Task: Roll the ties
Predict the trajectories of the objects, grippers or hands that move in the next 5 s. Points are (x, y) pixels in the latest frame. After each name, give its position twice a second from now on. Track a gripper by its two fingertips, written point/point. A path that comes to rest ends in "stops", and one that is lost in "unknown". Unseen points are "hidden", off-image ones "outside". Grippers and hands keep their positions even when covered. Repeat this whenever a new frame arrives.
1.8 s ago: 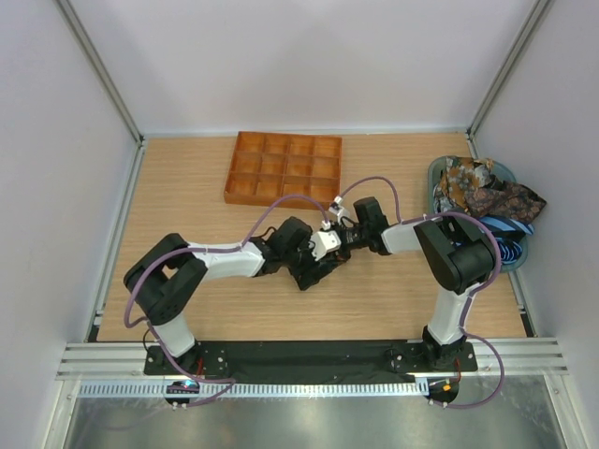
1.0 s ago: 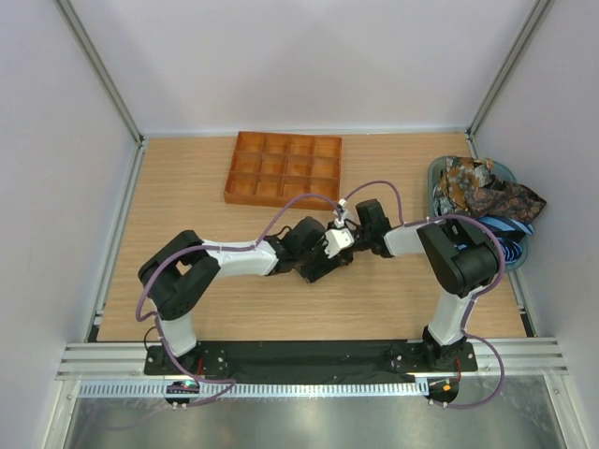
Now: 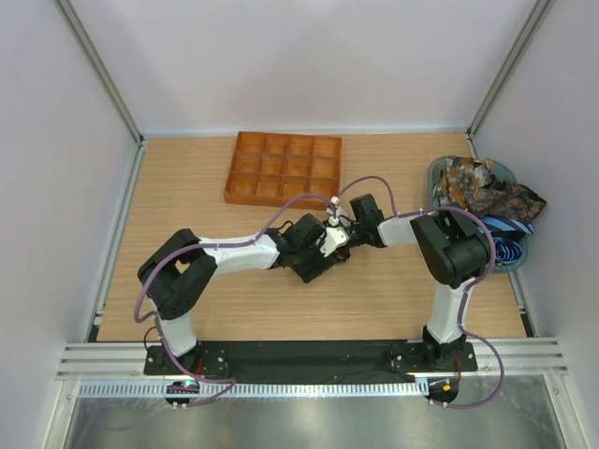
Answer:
dark patterned rolled tie: (339, 252) (343, 250) (337, 250) (332, 251) (328, 252) (326, 253) (324, 255) (322, 257) (321, 257) hidden hidden
robot's right gripper: (309, 263)/(315, 265) (312, 258)/(321, 261) (340, 242)/(351, 248) (338, 258)/(352, 255) (312, 298)/(326, 284) (285, 288)/(295, 271) (302, 275)/(306, 257) (303, 272)/(305, 253) (306, 270)/(307, 252) stops

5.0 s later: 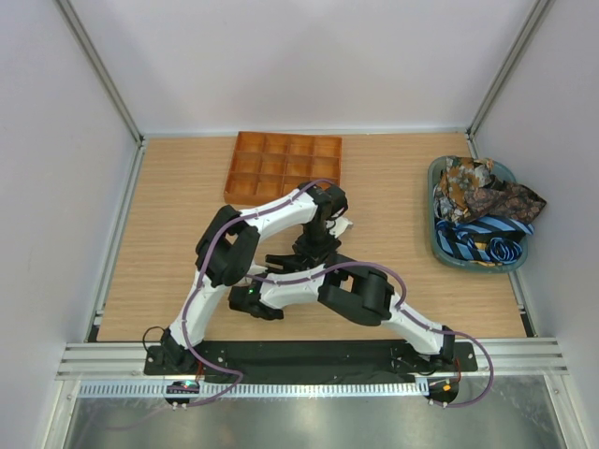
dark patterned rolled tie: hidden hidden hidden hidden hidden (330, 262) (353, 232) (348, 203) (336, 190) (327, 189) (324, 189)
robot's left gripper: (304, 267)/(313, 274) (304, 267)/(313, 274) (297, 264)/(312, 277) (302, 246)/(322, 264) (279, 203)/(307, 217) (244, 191)/(278, 193) (241, 204)/(274, 204) stops
robot's right gripper: (308, 269)/(309, 253) (309, 267)/(309, 257) (306, 269)/(307, 258) (307, 271)/(309, 261) (310, 269)/(319, 260) (319, 259)/(331, 253) (348, 221)/(360, 223) (346, 182)/(357, 185) (336, 180)/(347, 182) (321, 186)/(332, 188) (316, 189)/(328, 190)

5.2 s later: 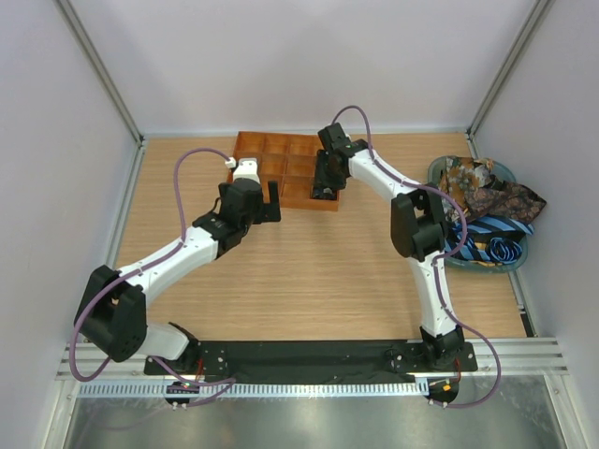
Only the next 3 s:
robot's left gripper: (243, 205)/(276, 204) (243, 205)/(276, 204) (243, 205)/(276, 205) (243, 206)/(276, 205) (244, 206)/(276, 206) (240, 210)/(272, 209) (241, 236)/(271, 236)
robot's right gripper: (316, 189)/(328, 190) (311, 187)/(333, 190) (311, 181)/(333, 183) (315, 180)/(329, 181) (314, 181)/(333, 182) (325, 181)/(355, 181) (350, 230)/(378, 230)

